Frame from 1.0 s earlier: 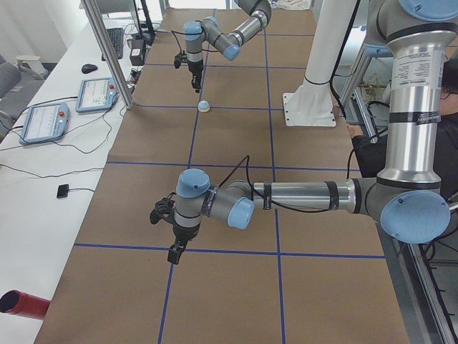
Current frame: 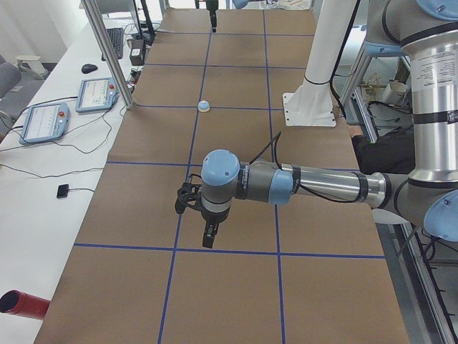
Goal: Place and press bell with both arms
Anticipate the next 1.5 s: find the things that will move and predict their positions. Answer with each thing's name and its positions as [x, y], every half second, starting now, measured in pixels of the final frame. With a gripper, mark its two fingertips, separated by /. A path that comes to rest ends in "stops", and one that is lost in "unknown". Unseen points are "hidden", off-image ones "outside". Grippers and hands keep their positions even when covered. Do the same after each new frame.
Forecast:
robot's left gripper: [207, 244]/[215, 219] [217, 243]/[222, 217] [219, 246]/[224, 220] [223, 253]/[227, 226]
robot's right gripper: [213, 36]/[212, 29] [226, 14]/[223, 8] [233, 8]/[231, 3] [235, 8]/[233, 3]

